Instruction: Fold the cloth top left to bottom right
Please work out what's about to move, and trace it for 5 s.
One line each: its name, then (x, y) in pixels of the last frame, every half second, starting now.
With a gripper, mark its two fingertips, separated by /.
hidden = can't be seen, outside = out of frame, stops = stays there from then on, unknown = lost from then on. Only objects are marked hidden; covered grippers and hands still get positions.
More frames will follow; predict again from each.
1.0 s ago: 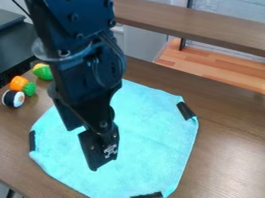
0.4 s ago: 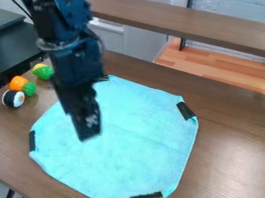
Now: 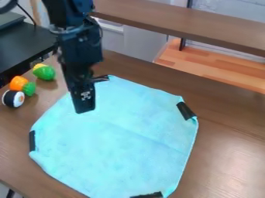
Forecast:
light blue cloth: (115, 136) (115, 136) (115, 136) (115, 136) (115, 136) (115, 136) (115, 136) (115, 136) (116, 137) (117, 141) (118, 146)
black robot gripper: (85, 111)/(75, 91) (91, 96)/(82, 79) (95, 84)/(86, 69) (98, 77)/(88, 63) (101, 74)/(91, 61) (100, 81)/(90, 68) (100, 89)/(91, 76) (101, 88)/(96, 80) (99, 90)/(98, 87) (108, 103)/(106, 100) (115, 131)/(114, 128)

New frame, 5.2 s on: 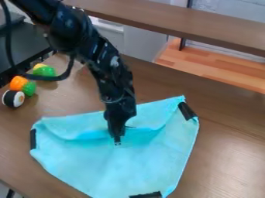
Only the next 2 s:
light blue cloth: (118, 147) (120, 150) (122, 154) (123, 158) (124, 161)
black robot gripper: (118, 144)/(117, 140) (125, 161)/(123, 157) outside outside outside

